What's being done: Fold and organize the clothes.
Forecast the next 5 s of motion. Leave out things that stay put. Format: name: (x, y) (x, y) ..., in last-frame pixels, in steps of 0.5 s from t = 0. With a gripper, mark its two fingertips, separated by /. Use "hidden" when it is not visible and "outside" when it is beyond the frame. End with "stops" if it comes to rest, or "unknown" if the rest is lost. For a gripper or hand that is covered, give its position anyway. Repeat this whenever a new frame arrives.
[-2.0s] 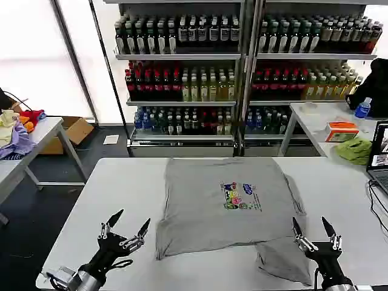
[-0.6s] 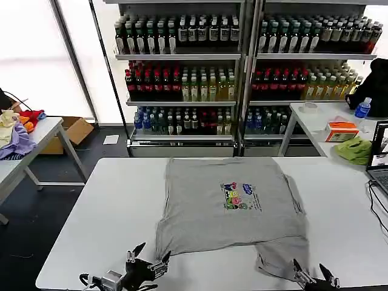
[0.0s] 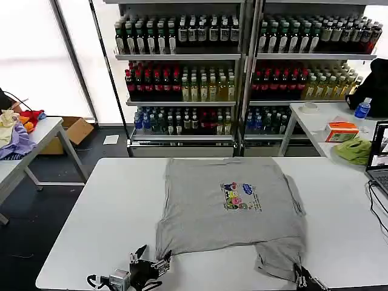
gray printed shirt: (233, 209) (233, 210) (232, 210) (227, 215) (223, 218) (222, 210) (221, 200) stops
robot's left gripper: (160, 248)/(164, 248) (166, 250)/(166, 250) (164, 250)/(164, 250) (152, 252)/(152, 253) (144, 255)/(144, 255) (147, 227)/(147, 227) (145, 203)/(165, 207) (141, 193)/(160, 196) (142, 211)/(162, 214) (156, 222)/(157, 222) (156, 224)/(156, 224)
robot's right gripper: (296, 265)/(296, 265) (296, 265)/(296, 265) (292, 258)/(292, 258) (292, 274)/(292, 274) (288, 260)/(288, 260) (292, 216)/(292, 216) (273, 191)/(294, 194) (262, 188)/(282, 189) (282, 213)/(282, 213) (283, 222)/(283, 222) (279, 224)/(279, 224)

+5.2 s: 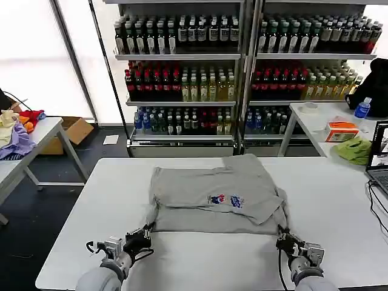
gray printed shirt: (219, 198) (216, 214) (213, 231) (212, 234) (212, 234) (212, 234) (210, 233) (209, 232) (208, 230) (209, 231) (210, 237)
robot's left gripper: (155, 226)/(155, 226) (145, 246)/(145, 247) (120, 268)/(143, 275) (110, 245)/(133, 254) (119, 213)/(138, 223) (129, 198)/(146, 206) (145, 200)/(145, 200) (148, 200)/(149, 200) (148, 194)/(148, 195) (146, 192)/(146, 192) (143, 210)/(143, 210)
robot's right gripper: (279, 227)/(279, 227) (283, 251)/(283, 251) (275, 258)/(300, 258) (282, 222)/(305, 221) (256, 185)/(274, 182) (241, 177)/(257, 174) (242, 178)/(242, 178) (239, 180)/(239, 180) (240, 178)/(240, 178) (249, 174)/(249, 174) (259, 195)/(259, 195)

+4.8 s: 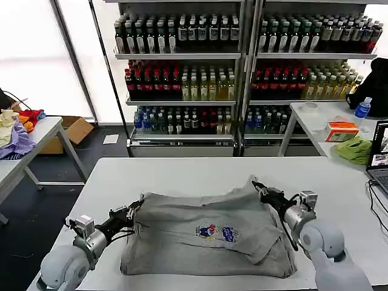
gray printed shirt: (209, 233) (210, 243) (211, 250) (211, 250) (211, 250) (211, 250) (208, 250) (180, 247) (136, 242) (148, 244) (160, 246)
robot's left gripper: (144, 201)/(145, 201) (137, 226)/(138, 226) (124, 242)/(144, 252) (114, 239)/(136, 245) (117, 243)/(139, 244) (135, 252)/(135, 252) (141, 250)/(142, 250) (92, 238)/(92, 237) (68, 210)/(68, 210) (147, 211)/(148, 211) (179, 235)/(198, 237)
robot's right gripper: (255, 184)/(255, 184) (263, 218)/(263, 218) (262, 237)/(283, 235) (281, 226)/(304, 224) (288, 221)/(311, 220) (289, 221)/(313, 220) (289, 220)/(312, 219) (284, 219)/(307, 218) (279, 219)/(302, 218) (280, 222)/(302, 221) (278, 224)/(301, 223)

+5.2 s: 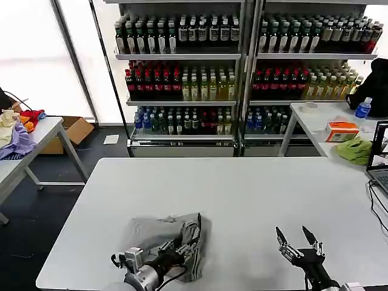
gray printed shirt: (165, 246) (165, 246) (165, 246) (164, 246) (158, 244) (153, 242) (122, 235) (81, 221) (112, 230) (135, 237) (153, 241)
robot's left gripper: (183, 237)/(202, 239) (161, 225)/(182, 227) (121, 223)/(142, 223) (124, 234)/(136, 234) (139, 236)/(139, 236) (138, 231)/(138, 231) (93, 216)/(94, 216) (51, 190)/(51, 190) (118, 210)/(134, 212) (177, 221)/(200, 225) (152, 199)/(175, 201)
robot's right gripper: (277, 225)/(299, 224) (275, 224)/(298, 223) (276, 225)/(298, 224) (276, 223)/(298, 222) (276, 223)/(299, 222) (277, 222)/(299, 222) (278, 220)/(300, 219) (277, 221)/(299, 220) (276, 223)/(298, 223) (260, 230)/(282, 229) (207, 240)/(226, 236)

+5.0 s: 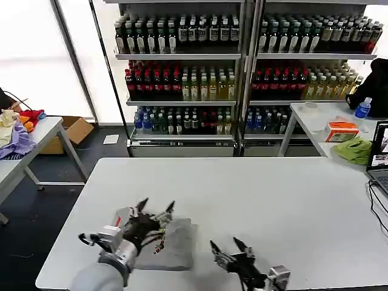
gray printed shirt: (153, 241) (156, 242) (159, 242) (160, 242) (160, 242) (160, 242) (153, 243) (186, 237) (217, 229) stops
robot's left gripper: (152, 199)/(175, 201) (97, 183)/(122, 182) (84, 181)/(109, 179) (84, 183)/(109, 180) (84, 183)/(109, 180) (85, 185)/(110, 182) (83, 186)/(109, 183) (82, 187)/(107, 183) (84, 188)/(109, 184) (87, 189)/(112, 185) (84, 192)/(109, 188)
robot's right gripper: (207, 240)/(226, 236) (174, 248)/(174, 248) (198, 236)/(198, 236) (229, 228)/(247, 224) (209, 231)/(227, 226) (188, 234)/(188, 234) (180, 236)/(180, 236) (210, 231)/(210, 231) (241, 221)/(260, 218) (251, 203)/(271, 200) (222, 212)/(242, 209)

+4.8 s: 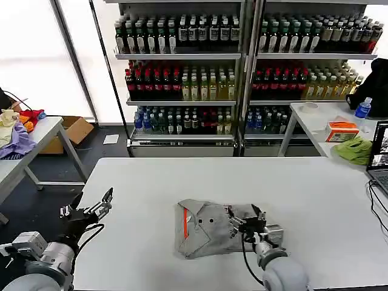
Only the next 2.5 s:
robot's left gripper: (87, 192)/(112, 188) (83, 192)/(108, 188) (84, 191)/(109, 187) (98, 190)/(123, 191) (108, 190)/(132, 195) (107, 190)/(131, 196)
robot's right gripper: (228, 206)/(249, 202) (221, 214)/(241, 211) (255, 187)/(277, 186) (289, 191)/(313, 189) (312, 198)/(339, 198) (332, 200)/(359, 201)

